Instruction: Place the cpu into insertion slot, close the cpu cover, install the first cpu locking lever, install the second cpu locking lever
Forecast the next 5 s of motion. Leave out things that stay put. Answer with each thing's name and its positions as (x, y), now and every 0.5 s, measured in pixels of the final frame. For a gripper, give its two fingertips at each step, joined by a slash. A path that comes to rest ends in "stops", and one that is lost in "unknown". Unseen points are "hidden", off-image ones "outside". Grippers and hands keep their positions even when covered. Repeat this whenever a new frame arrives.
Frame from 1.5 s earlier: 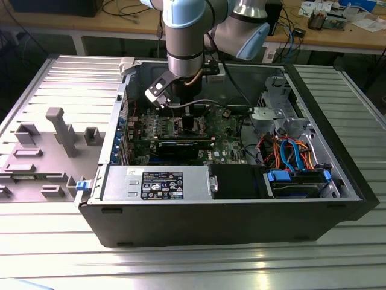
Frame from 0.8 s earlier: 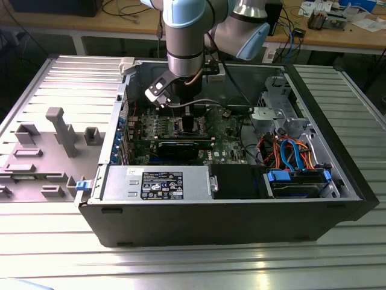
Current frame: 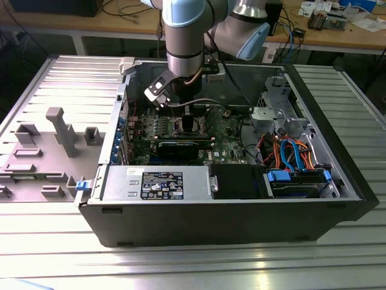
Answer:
gripper: (188, 133)/(187, 120) (188, 129)/(187, 116) (188, 126)/(188, 116) (190, 118)/(190, 118) (191, 116)/(191, 116) (191, 111)/(191, 110) (192, 106)/(192, 106) (192, 106)/(192, 106) (192, 107)/(192, 106) (196, 108)/(196, 107) (201, 108)/(201, 107)

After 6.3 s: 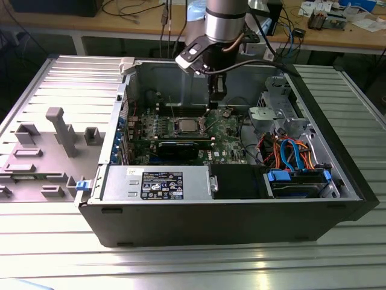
metal CPU socket cover: (209, 120) (209, 120) (209, 120) (209, 120) (209, 120) (204, 119) (198, 120) (190, 123) stops
gripper: (212, 109)/(212, 108) (223, 110)/(223, 110) (226, 113)/(226, 113) (225, 114)/(225, 114) (223, 115)/(223, 115) (217, 115)/(217, 115) (211, 115)/(211, 115) (204, 114)/(204, 114) (196, 116)/(196, 116) (190, 118)/(190, 118) (187, 120)/(187, 120)

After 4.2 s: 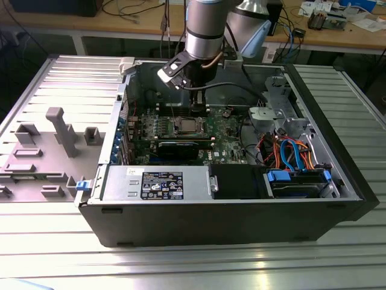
gripper: (194, 116)/(194, 116) (189, 119)/(189, 119) (186, 121)/(186, 121) (185, 123)/(185, 123) (183, 125)/(183, 125) (183, 125)/(183, 125) (185, 125)/(185, 125) (185, 122)/(185, 122) (189, 121)/(189, 121) (188, 120)/(188, 120) (182, 122)/(182, 121)

